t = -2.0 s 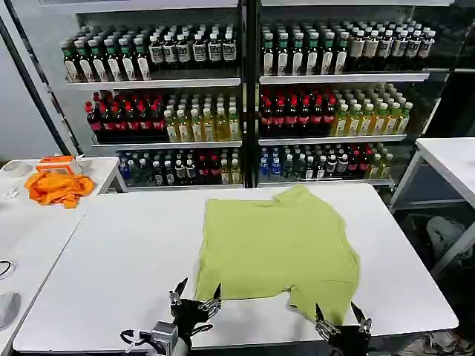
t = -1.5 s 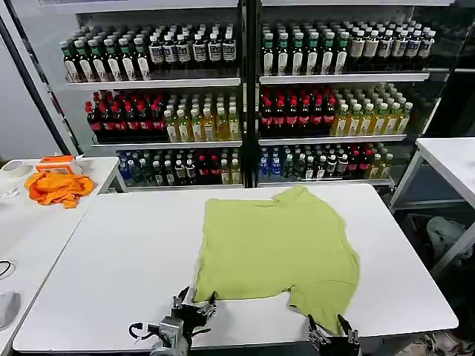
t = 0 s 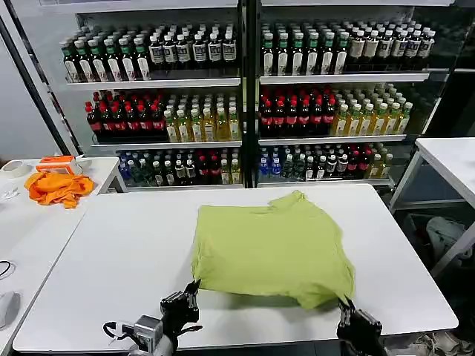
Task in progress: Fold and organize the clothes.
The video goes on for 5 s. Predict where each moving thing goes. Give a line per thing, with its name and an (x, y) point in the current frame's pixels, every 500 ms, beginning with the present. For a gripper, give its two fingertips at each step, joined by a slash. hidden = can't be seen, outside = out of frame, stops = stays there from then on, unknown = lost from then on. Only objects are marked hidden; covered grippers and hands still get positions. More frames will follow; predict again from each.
light green T-shirt: (273, 252) (271, 244) (270, 240) (270, 240) (272, 240) (272, 240) (270, 242) (270, 257) (271, 271) stops
robot's left gripper: (198, 281)/(199, 281) (202, 266)/(203, 266) (204, 254)/(205, 254) (193, 249)/(217, 255) (189, 255)/(214, 260) (200, 259)/(200, 259) (198, 263)/(199, 263) (197, 279)/(198, 279) (176, 288)/(203, 296) (169, 258)/(196, 265) (179, 233)/(202, 238)
robot's right gripper: (339, 288)/(339, 288) (335, 259)/(335, 259) (329, 243)/(329, 243) (315, 248)/(340, 243) (332, 263)/(358, 260) (345, 270)/(345, 270) (346, 273)/(346, 273) (350, 289)/(350, 289) (343, 293)/(372, 289) (328, 249)/(354, 246) (302, 219)/(325, 217)

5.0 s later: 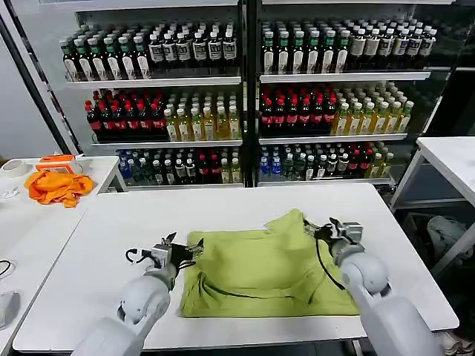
light green T-shirt: (271, 271) (270, 271) (269, 270) (267, 270) (266, 271) (266, 274) (267, 279) (267, 283) stops
robot's left gripper: (179, 233)/(202, 238) (184, 228)/(200, 231) (195, 234)/(195, 234) (194, 233)/(194, 233) (191, 230)/(192, 230) (187, 243)/(187, 243) (188, 264)/(188, 264) (188, 267)/(189, 267) stops
robot's right gripper: (302, 219)/(325, 217) (294, 217)/(309, 217) (299, 220)/(299, 220) (300, 216)/(300, 216) (311, 212)/(311, 212) (328, 235)/(328, 235) (323, 260)/(343, 259) (299, 241)/(322, 241) (301, 235)/(307, 236) (303, 243)/(303, 243) (306, 241)/(306, 241)

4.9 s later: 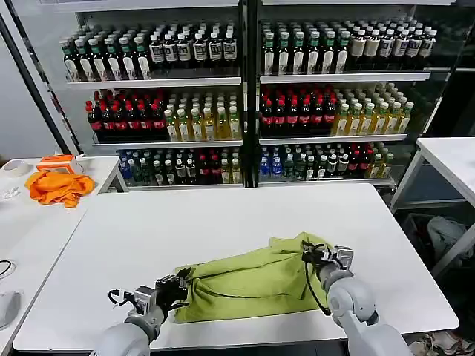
light green T-shirt: (267, 283) (267, 284) (266, 287) (265, 288) (265, 289) (265, 288) (259, 287) (235, 282) (210, 278) (203, 276) (217, 278)
robot's left gripper: (190, 268)/(191, 268) (189, 268)/(189, 268) (190, 273)/(190, 274) (178, 270)/(202, 277) (176, 274)/(202, 278) (177, 280)/(203, 279) (189, 285)/(190, 285) (186, 283)/(187, 283) (133, 263)/(134, 263) (144, 244)/(145, 244) (205, 254)/(211, 252)
robot's right gripper: (304, 242)/(304, 242) (312, 241)/(312, 241) (326, 260)/(326, 260) (315, 270)/(340, 272) (322, 276)/(349, 278) (324, 282)/(351, 284) (324, 282)/(352, 285) (327, 281)/(355, 284) (327, 280)/(355, 283) (329, 283)/(357, 285) (331, 284)/(360, 286)

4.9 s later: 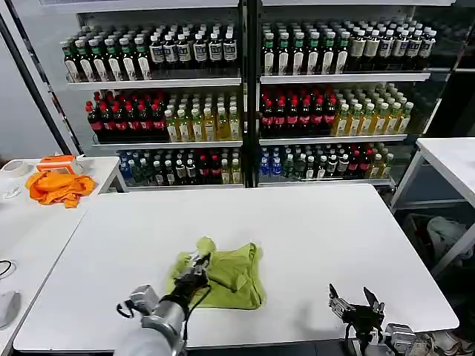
light green T-shirt: (217, 277) (218, 278) (219, 279) (219, 279) (219, 279) (220, 279) (210, 275) (180, 266) (149, 257) (155, 252) (212, 250)
robot's left gripper: (198, 252)/(198, 252) (220, 260)/(242, 256) (209, 259)/(232, 253) (168, 264)/(192, 258) (174, 271)/(198, 267) (185, 270)/(200, 266) (190, 268)/(193, 266) (185, 263)/(187, 261) (109, 236)/(110, 235) (150, 236)/(151, 236) (237, 246)/(238, 246)

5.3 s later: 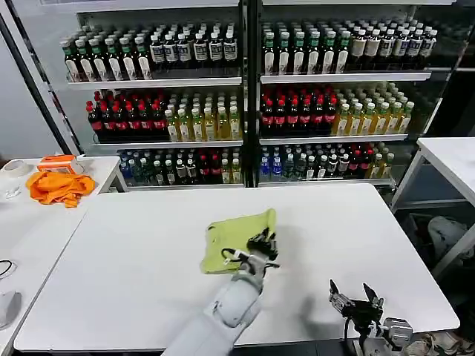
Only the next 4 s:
light green T-shirt: (237, 243) (252, 244) (252, 245) (252, 245) (252, 244) (263, 242) (277, 240) stops
robot's left gripper: (255, 229)/(277, 241) (273, 214)/(298, 223) (198, 210)/(223, 212) (156, 226)/(183, 224) (147, 231)/(174, 229) (146, 232)/(173, 230) (152, 234)/(179, 233) (165, 239)/(193, 239) (178, 244)/(207, 244)
robot's right gripper: (332, 280)/(361, 283) (328, 270)/(355, 273) (295, 243)/(319, 245) (275, 230)/(295, 232) (281, 237)/(281, 237) (288, 238)/(288, 238) (297, 231)/(319, 231) (312, 231)/(337, 229) (328, 250)/(356, 247)

